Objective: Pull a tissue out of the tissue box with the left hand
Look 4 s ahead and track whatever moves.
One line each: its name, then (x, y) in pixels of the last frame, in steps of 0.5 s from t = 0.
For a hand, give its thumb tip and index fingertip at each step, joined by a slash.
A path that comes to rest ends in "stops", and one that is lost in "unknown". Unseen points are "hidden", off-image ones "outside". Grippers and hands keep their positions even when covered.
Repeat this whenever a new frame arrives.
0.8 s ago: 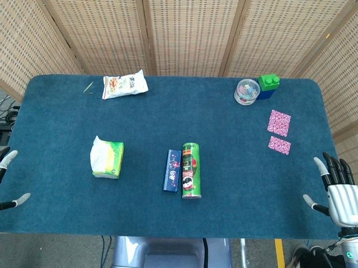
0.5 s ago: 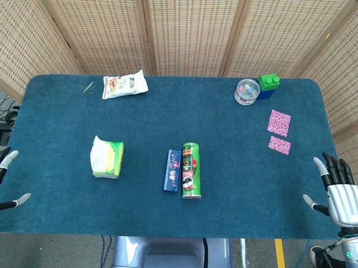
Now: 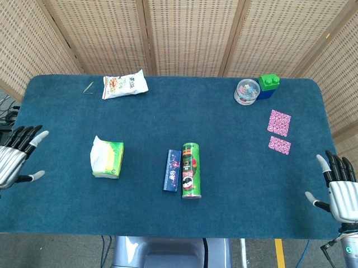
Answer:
white tissue: (100, 155) (100, 155) (100, 155) (100, 155) (99, 152) (78, 136) (64, 147) (69, 165) (70, 174)
left robot hand: (44, 172)/(48, 132) (83, 164)/(106, 138) (103, 169)/(116, 151) (103, 164)/(112, 155) (96, 154)/(101, 148) (64, 146)/(68, 140) (49, 160)/(57, 148) (56, 182)/(65, 165) (50, 199)/(63, 165)
right robot hand: (306, 193)/(317, 155) (308, 191)/(319, 154) (309, 190)/(320, 154) (308, 191)/(319, 154) (306, 191)/(317, 155) (305, 192)/(315, 155) (302, 193)/(311, 156) stops

